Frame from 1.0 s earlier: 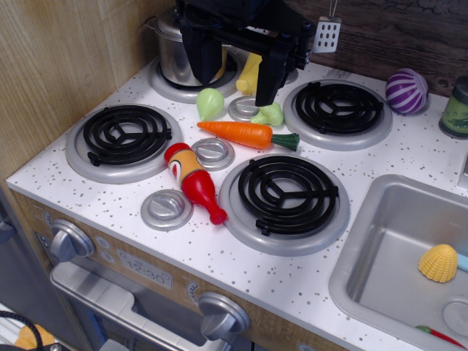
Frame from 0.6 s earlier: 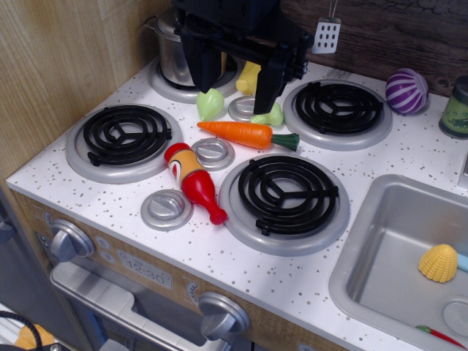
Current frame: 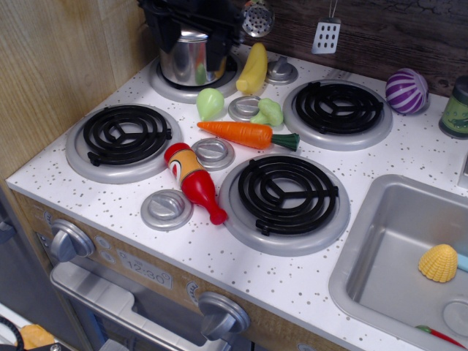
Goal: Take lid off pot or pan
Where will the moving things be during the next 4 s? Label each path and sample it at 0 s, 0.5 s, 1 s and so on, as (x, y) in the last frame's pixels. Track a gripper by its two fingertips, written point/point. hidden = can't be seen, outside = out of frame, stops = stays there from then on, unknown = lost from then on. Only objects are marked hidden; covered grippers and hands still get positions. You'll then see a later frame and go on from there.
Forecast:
steel pot lid: (192, 22) (192, 22) (192, 22) (192, 22) (192, 22) (192, 22) (189, 21) (192, 12) (195, 2)
black robot gripper: (166, 53)/(212, 71) outside outside outside (173, 4)/(205, 12) (183, 9)/(199, 14) (184, 10)/(195, 14) outside outside

